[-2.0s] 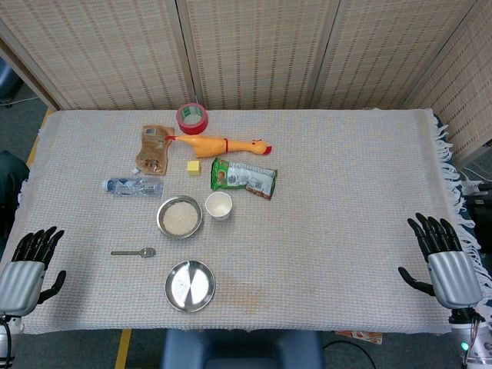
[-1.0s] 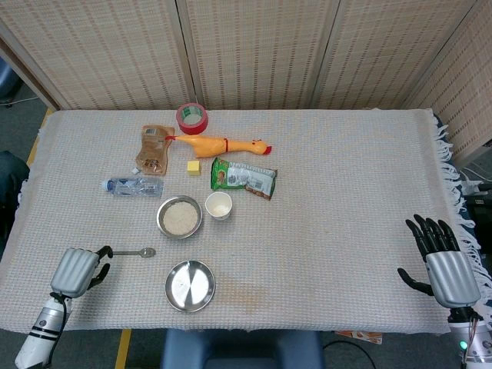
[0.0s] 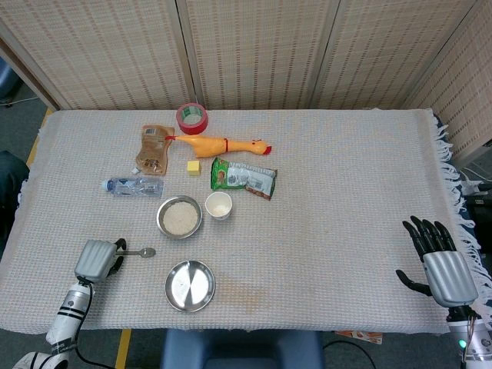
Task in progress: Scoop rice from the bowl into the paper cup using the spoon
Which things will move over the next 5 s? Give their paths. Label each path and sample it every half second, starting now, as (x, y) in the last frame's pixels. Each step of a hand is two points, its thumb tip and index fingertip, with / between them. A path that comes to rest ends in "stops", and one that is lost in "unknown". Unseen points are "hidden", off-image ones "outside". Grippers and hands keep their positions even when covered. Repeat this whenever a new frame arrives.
metal spoon: (136, 253) (136, 253) (136, 253) (135, 254) (131, 254) (133, 240) (146, 221) (156, 211) (160, 210) (164, 214) (168, 218)
left robot hand: (121, 257)/(125, 248) (121, 255)/(123, 249) (122, 254)/(123, 250) (122, 255)/(123, 251) (118, 254)/(119, 249) (117, 239)/(118, 233) (133, 221)/(135, 215) (147, 211)/(149, 206) (155, 209)/(157, 204) (158, 213)/(161, 209) (162, 216)/(166, 212)
right robot hand: (397, 271)/(404, 221) (397, 271)/(403, 223) (397, 271)/(403, 223) (397, 271)/(402, 223) (396, 272)/(401, 224) (395, 274)/(400, 225) (396, 276)/(400, 226) (396, 278)/(399, 228) stops

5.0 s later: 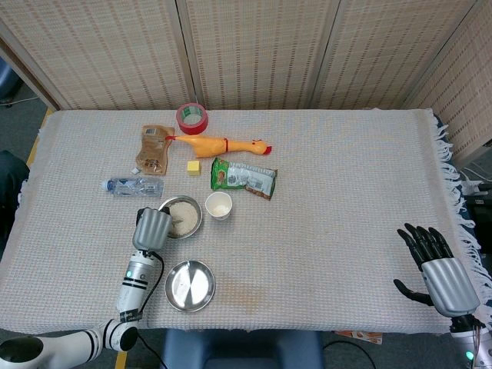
metal spoon: (168, 218) (165, 219) (154, 215) (164, 212) (182, 202) (196, 198) (203, 200) stops
left robot hand: (162, 216)/(166, 212) (155, 218)/(156, 213) (138, 217)/(140, 211) (148, 214)/(149, 208) (165, 203)/(166, 198) (179, 199)/(181, 194) (188, 199)/(190, 194) (195, 198)/(198, 192) (198, 197)/(201, 192) (199, 197)/(203, 192) (202, 199)/(206, 195)

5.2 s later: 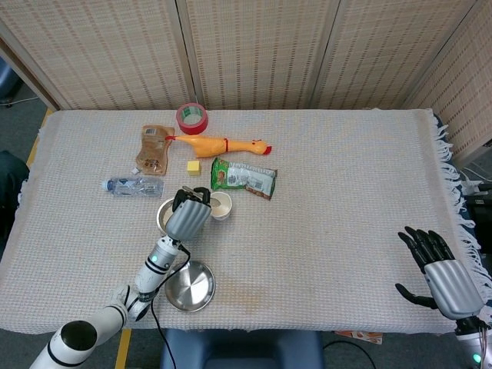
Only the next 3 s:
metal spoon: (203, 197) (200, 194) (203, 251) (191, 278) stops
left robot hand: (203, 200)/(207, 197) (196, 196)/(199, 191) (187, 245)/(190, 239) (183, 276)/(187, 269) (183, 278)/(191, 260) (162, 274)/(175, 245) (117, 271)/(121, 235)
right robot hand: (397, 284)/(399, 233) (397, 285)/(399, 234) (394, 288)/(395, 236) (392, 290)/(392, 238) stops

